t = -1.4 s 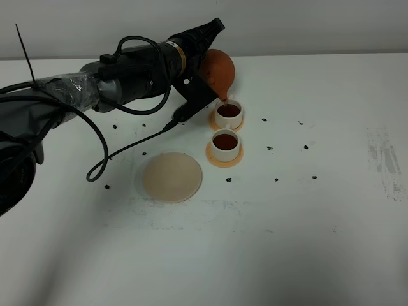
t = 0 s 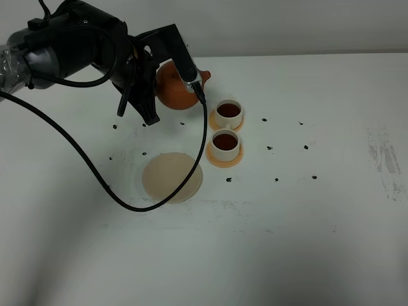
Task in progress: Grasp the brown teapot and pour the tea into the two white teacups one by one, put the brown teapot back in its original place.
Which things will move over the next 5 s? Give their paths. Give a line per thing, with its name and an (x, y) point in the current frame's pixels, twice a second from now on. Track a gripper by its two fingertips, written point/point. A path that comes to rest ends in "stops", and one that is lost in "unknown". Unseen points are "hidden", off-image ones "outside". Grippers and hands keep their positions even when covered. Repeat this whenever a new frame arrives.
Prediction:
brown teapot: (177, 85) (172, 90) (167, 95) (163, 103) (159, 129) (162, 158) (166, 170) stops
black robot gripper: (154, 96)/(149, 88) (150, 102)/(145, 95) (146, 109)/(141, 102) (143, 120)/(136, 113) (140, 148)/(133, 141) (142, 178)/(135, 172) (147, 190)/(140, 183) (149, 190)/(135, 181) (70, 153)/(53, 146) outside outside

